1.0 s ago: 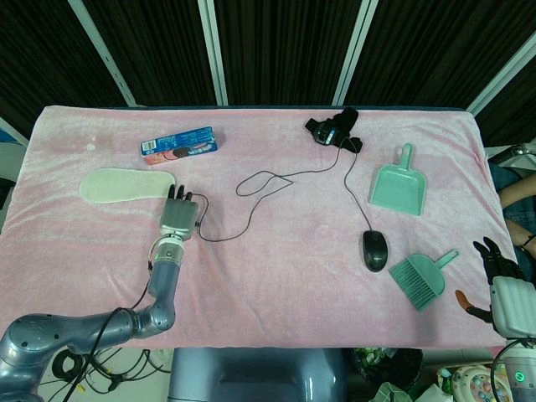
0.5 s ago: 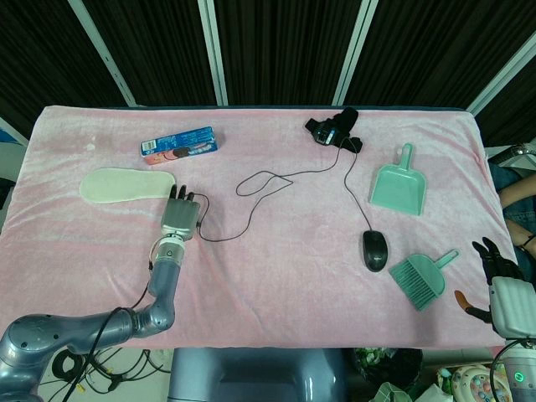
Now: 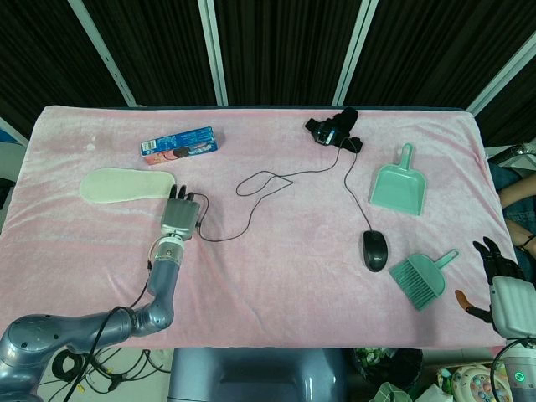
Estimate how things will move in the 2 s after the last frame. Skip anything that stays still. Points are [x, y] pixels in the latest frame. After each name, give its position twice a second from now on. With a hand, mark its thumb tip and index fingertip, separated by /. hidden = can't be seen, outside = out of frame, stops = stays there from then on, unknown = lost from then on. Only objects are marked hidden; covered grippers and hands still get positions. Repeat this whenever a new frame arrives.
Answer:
USB plug of black mouse cable: [197, 224] [196, 225] [182, 219] [209, 223] [233, 250]
left robot hand: [193, 226]/[194, 220] [192, 227]/[193, 221] [178, 221]/[181, 215] [207, 226]/[210, 219] [232, 254]/[235, 246]

